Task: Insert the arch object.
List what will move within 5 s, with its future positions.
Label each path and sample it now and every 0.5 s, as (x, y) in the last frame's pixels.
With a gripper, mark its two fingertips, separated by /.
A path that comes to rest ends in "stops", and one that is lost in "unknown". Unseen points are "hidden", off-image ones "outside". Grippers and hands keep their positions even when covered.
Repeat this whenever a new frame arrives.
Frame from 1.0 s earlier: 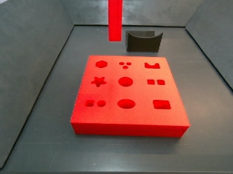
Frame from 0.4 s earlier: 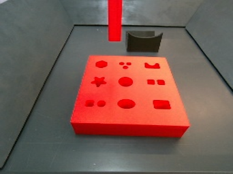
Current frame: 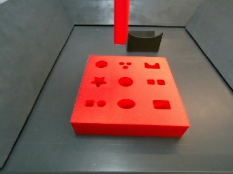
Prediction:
red arch peg: (121, 22) (130, 24) (139, 25) (146, 25) (152, 25) (157, 27) (162, 33) (161, 35) (159, 36) (160, 37) (158, 43)
gripper: outside outside outside outside (156, 1)/outside (162, 5)/(160, 1) (169, 20)/(167, 14) (167, 20)/(165, 14) (163, 26)/(161, 19) (164, 27)/(161, 21) (162, 33)/(159, 27)

